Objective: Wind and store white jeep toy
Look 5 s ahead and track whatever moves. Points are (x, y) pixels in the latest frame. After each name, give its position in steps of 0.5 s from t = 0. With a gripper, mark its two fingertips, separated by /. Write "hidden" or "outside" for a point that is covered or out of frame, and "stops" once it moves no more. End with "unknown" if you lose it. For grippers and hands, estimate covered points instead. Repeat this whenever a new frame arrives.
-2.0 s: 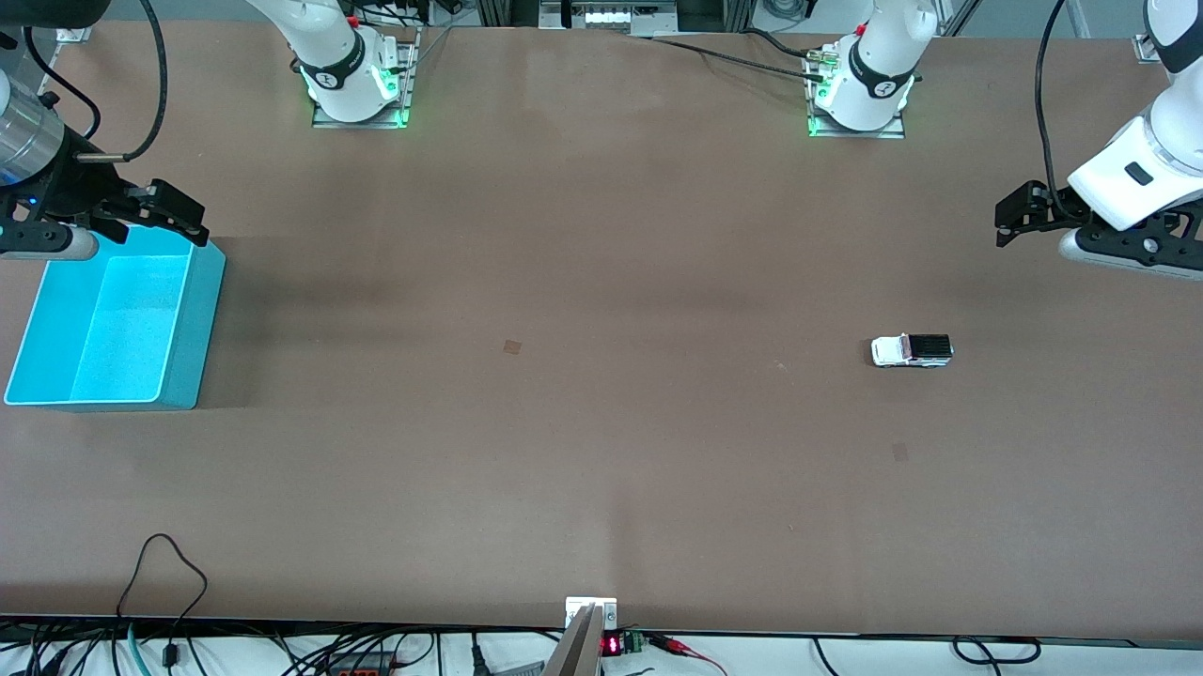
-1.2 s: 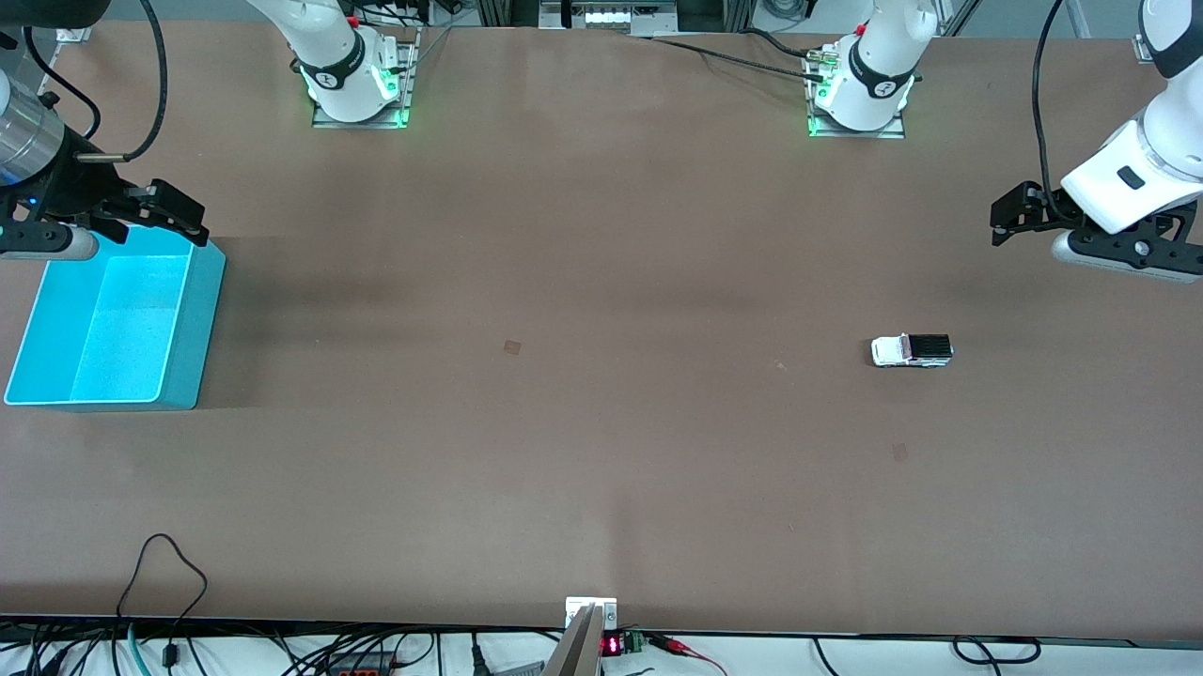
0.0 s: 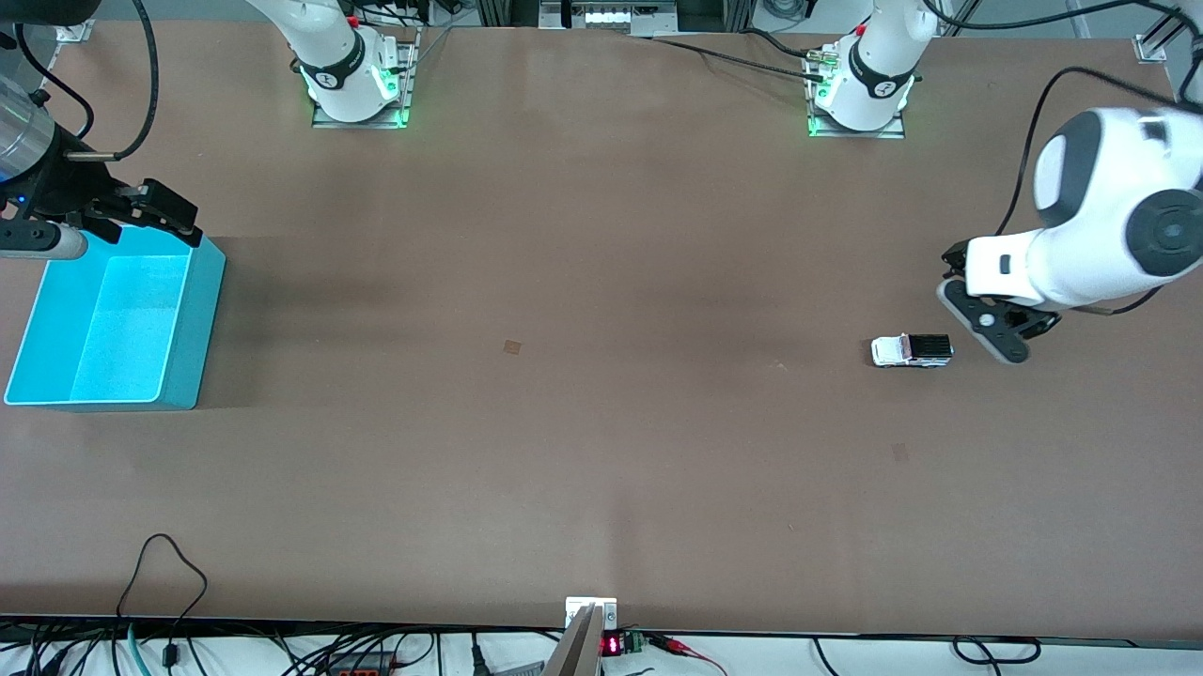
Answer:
white jeep toy: (912, 351) (912, 351) (912, 351) (912, 351) (912, 351) (914, 351) (929, 351) (974, 351) (1009, 351) (1026, 351) (1030, 351)
robot's left gripper: (951, 274)/(995, 318) (933, 304)/(958, 353) (920, 323)/(933, 370) (910, 327)/(920, 370) (908, 339)/(912, 363) (910, 339)/(912, 363) (923, 339)/(927, 363) (971, 338)/(978, 362) (1006, 339)/(1012, 363) (1023, 338)/(1029, 362) (1027, 338)/(1033, 362)

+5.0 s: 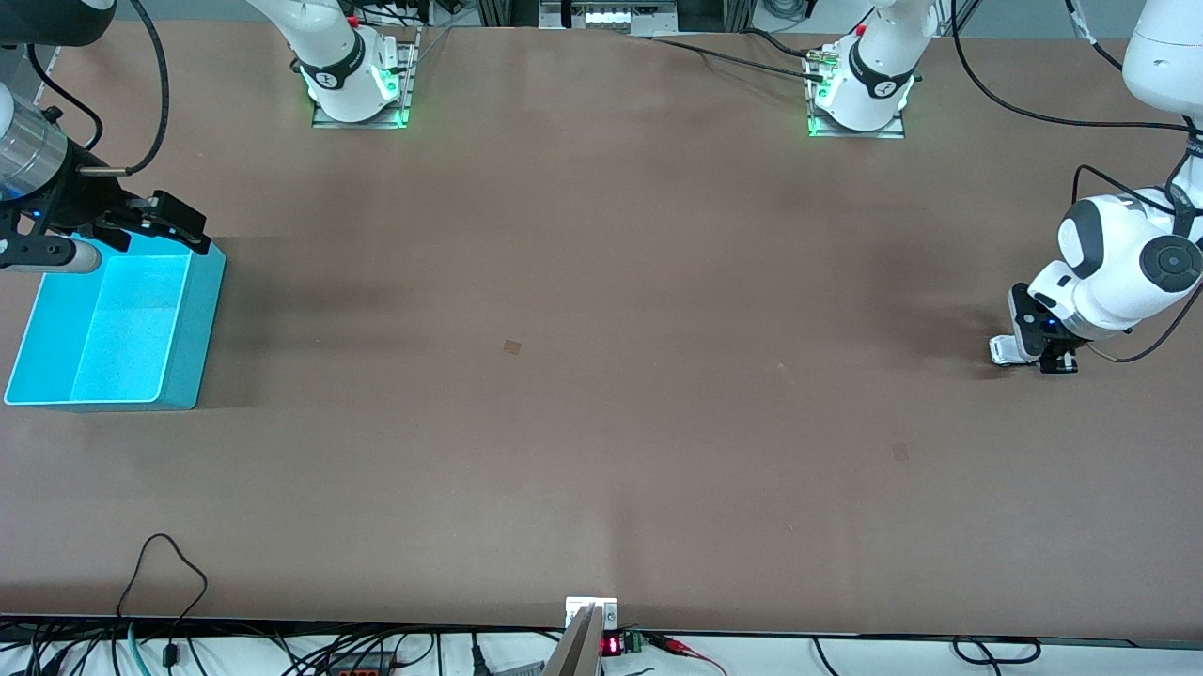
white jeep toy: (1030, 351) (983, 349) (891, 349) (777, 349) (635, 349) (509, 348) (399, 347) (329, 346) (308, 346) stops
robot's left gripper: (1027, 338)/(1033, 362) (1020, 329)/(1029, 374) (1051, 316)/(1064, 368) (1038, 314)/(1061, 366) (1005, 309)/(1049, 356) (998, 318)/(1063, 351) (995, 305)/(1072, 312) (1033, 283)/(1113, 282) (1017, 262)/(1097, 262) (1011, 251)/(1091, 252) (1002, 242)/(1079, 244)
robot's right gripper: (130, 244)/(202, 247) (130, 244)/(202, 247) (130, 244)/(202, 247) (130, 244)/(202, 247) (130, 244)/(202, 247) (130, 244)/(202, 247) (130, 244)/(202, 247) (130, 244)/(202, 247) (132, 246)/(204, 248) (146, 273)/(218, 247) (191, 325)/(231, 271)

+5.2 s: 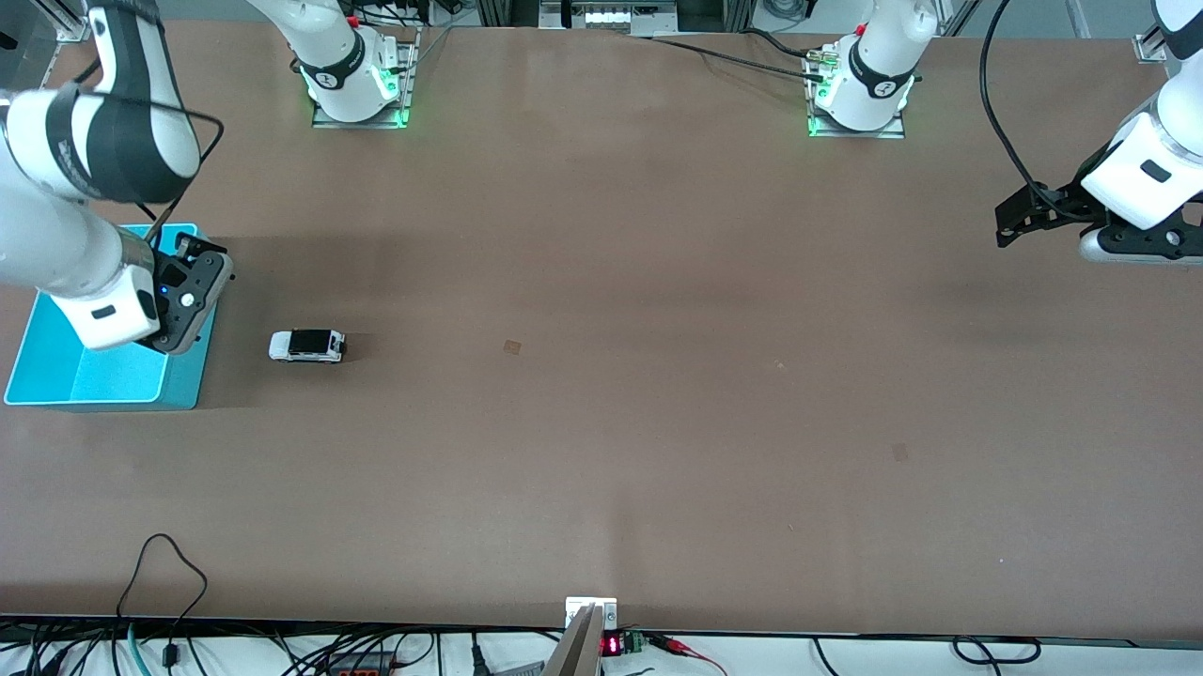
white jeep toy: (306, 346) (306, 346) (306, 346) (306, 346) (306, 346) (285, 359) (250, 364) (181, 340) (123, 311) (124, 292) (133, 294)
robot's right gripper: (194, 334)/(225, 278) (248, 352)/(266, 299) (276, 354)/(294, 307) (286, 366)/(302, 321) (292, 368)/(307, 327) (291, 366)/(300, 342) (232, 375)/(251, 350) (159, 339)/(189, 324) (82, 309)/(117, 305) (96, 291)/(126, 291) (113, 293)/(142, 294)

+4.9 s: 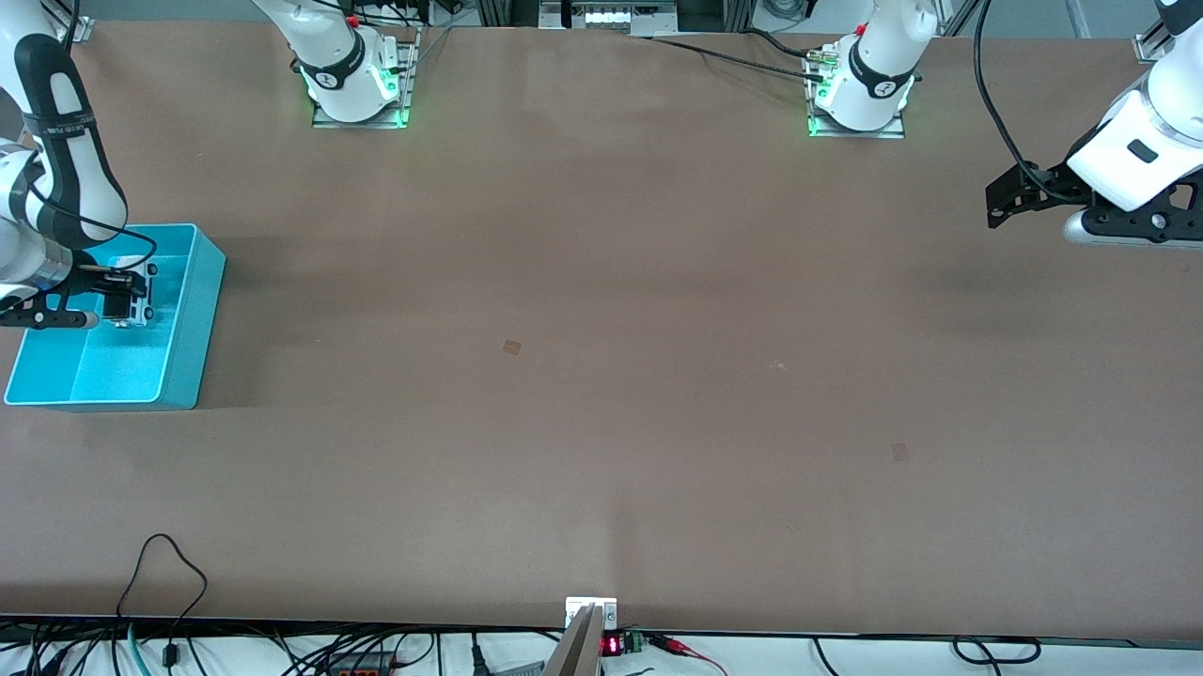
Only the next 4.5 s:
robot's right gripper: (112, 290)/(141, 291) (118, 295)/(146, 296) (104, 303)/(153, 303) (40, 303)/(106, 299) (46, 289)/(118, 279) (68, 262)/(140, 250) (92, 248)/(169, 241) (85, 270)/(160, 272) (82, 242)/(156, 245) (88, 230)/(161, 233)

